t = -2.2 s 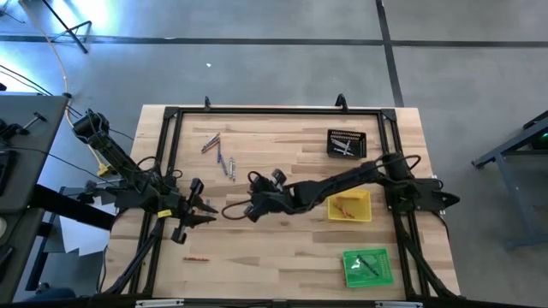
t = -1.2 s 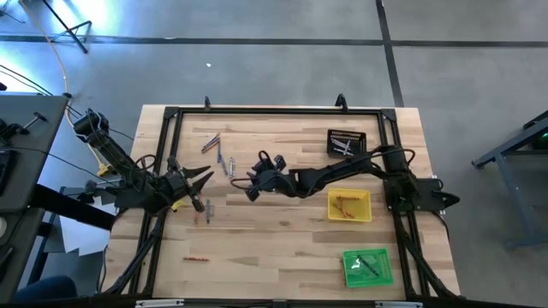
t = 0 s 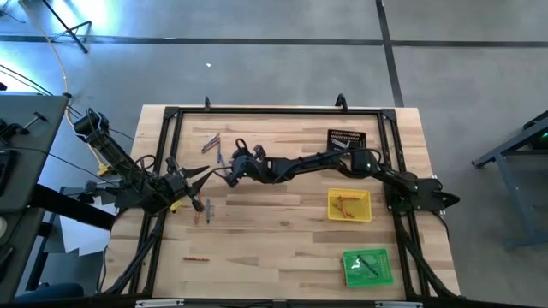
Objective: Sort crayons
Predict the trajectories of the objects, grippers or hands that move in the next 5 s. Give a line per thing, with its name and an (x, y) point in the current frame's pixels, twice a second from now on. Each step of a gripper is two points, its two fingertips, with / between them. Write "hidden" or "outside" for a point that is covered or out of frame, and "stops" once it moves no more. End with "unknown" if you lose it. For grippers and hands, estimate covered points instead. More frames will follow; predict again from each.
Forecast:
robot's right gripper: (231, 163)/(235, 159) (234, 165)/(238, 162) (234, 166)/(238, 163) (225, 157)/(230, 155) (226, 148)/(230, 145) (224, 133)/(228, 130) (229, 152)/(233, 149) (230, 170)/(233, 166) stops

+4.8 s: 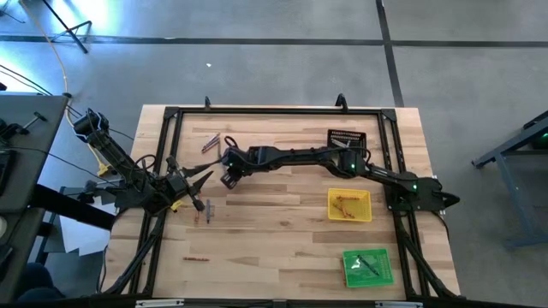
robot's left gripper: (210, 166)/(212, 170) (210, 166)/(212, 170) (210, 166)/(213, 170) (210, 166)/(213, 170) (210, 167)/(213, 171) (210, 167)/(213, 171) (210, 160)/(213, 164) (209, 150)/(213, 153) (208, 145)/(212, 148) (209, 145)/(212, 148) (216, 157)/(218, 160)
robot's right gripper: (231, 171)/(235, 167) (232, 170)/(236, 166) (237, 171)/(241, 167) (250, 172)/(250, 171) (281, 174)/(281, 174) (306, 191)/(306, 191) (326, 172)/(326, 172) (341, 143)/(341, 143) (346, 134)/(346, 134) (342, 135)/(346, 134) (324, 140)/(329, 137)

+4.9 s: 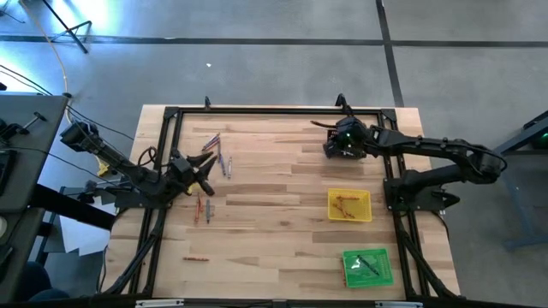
dark blue-green crayon: (208, 211) (208, 211) hidden hidden hidden hidden hidden hidden hidden (231, 210) (237, 210)
robot's left gripper: (214, 153)/(217, 156) (228, 170)/(230, 173) (217, 201)/(220, 203) (199, 205)/(203, 207) (194, 211)/(198, 213) (192, 214)/(195, 216) (194, 214)/(197, 216) (196, 216)/(199, 218) (196, 218)/(200, 220) (196, 215)/(196, 215) (211, 203)/(211, 203)
robot's right gripper: (329, 139)/(334, 136) (314, 146)/(319, 142) (315, 153)/(320, 148) (319, 163)/(322, 158) (319, 162)/(323, 156) (320, 162)/(323, 157) (320, 162)/(323, 157) (320, 162)/(323, 157) (320, 163)/(324, 157) (321, 162)/(324, 156) (342, 149)/(347, 143)

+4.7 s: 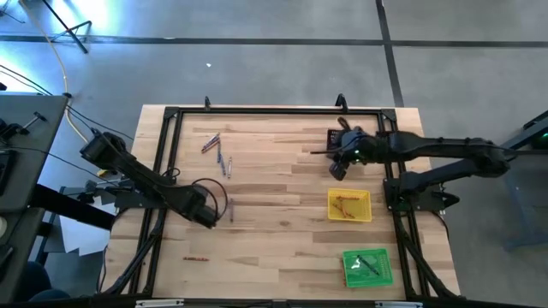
orange crayon: hidden hidden (304, 181) (321, 187) (340, 196) (339, 200) stops
dark blue-green crayon: (231, 210) (241, 210) (250, 210) (257, 211) (259, 211) (259, 211) (259, 211) (259, 211) (259, 211) hidden hidden
robot's left gripper: (194, 212)/(194, 212) (235, 192)/(235, 192) (288, 181)/(288, 181) (323, 189)/(323, 189) (341, 198)/(341, 198) (337, 201)/(337, 201) (337, 197)/(338, 202) (317, 210)/(316, 214) (273, 203)/(275, 207) (260, 201)/(263, 205) (259, 206)/(262, 209)
robot's right gripper: (327, 157)/(331, 151) (343, 154)/(348, 149) (349, 160)/(353, 154) (352, 160)/(357, 155) stops

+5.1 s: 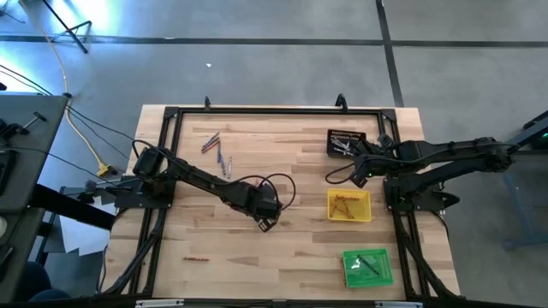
robot's left gripper: (259, 206)/(262, 209) (259, 209)/(261, 213) (261, 208)/(265, 212) (260, 209)/(266, 214) (257, 212)/(262, 216) (254, 208)/(257, 210) (256, 213)/(256, 213) (260, 217)/(260, 217) (279, 214)/(279, 214) (306, 221)/(306, 221) (306, 214)/(306, 214)
robot's right gripper: (354, 160)/(359, 154) (355, 160)/(359, 154) (354, 166)/(358, 160) (354, 172)/(358, 166) (354, 172)/(358, 166) (354, 172)/(358, 166) (354, 172)/(358, 166) (354, 172)/(358, 166) (354, 172)/(358, 166) (347, 171)/(350, 165) (335, 162)/(339, 157)

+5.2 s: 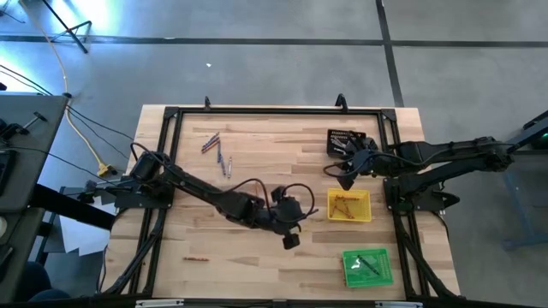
dark blue-green crayon: (309, 215) (311, 213) (307, 202) (306, 192) (312, 194) (313, 197) hidden hidden hidden hidden hidden
robot's left gripper: (305, 214)/(305, 214) (307, 213)/(307, 213) (303, 207)/(303, 207) (304, 194)/(304, 194) (310, 195)/(310, 195) (312, 198)/(312, 198) (312, 199)/(314, 202) (307, 204)/(310, 211) (302, 205)/(305, 211) (300, 217)/(303, 223) (300, 219)/(302, 226)
robot's right gripper: (335, 164)/(339, 158) (334, 161)/(339, 155) (321, 177)/(324, 171) (324, 190)/(324, 184) (312, 201)/(312, 194) (308, 197)/(308, 192) (309, 193)/(309, 192) (330, 205)/(330, 205) (351, 257)/(351, 257) (363, 264)/(363, 264) (363, 274)/(365, 270)

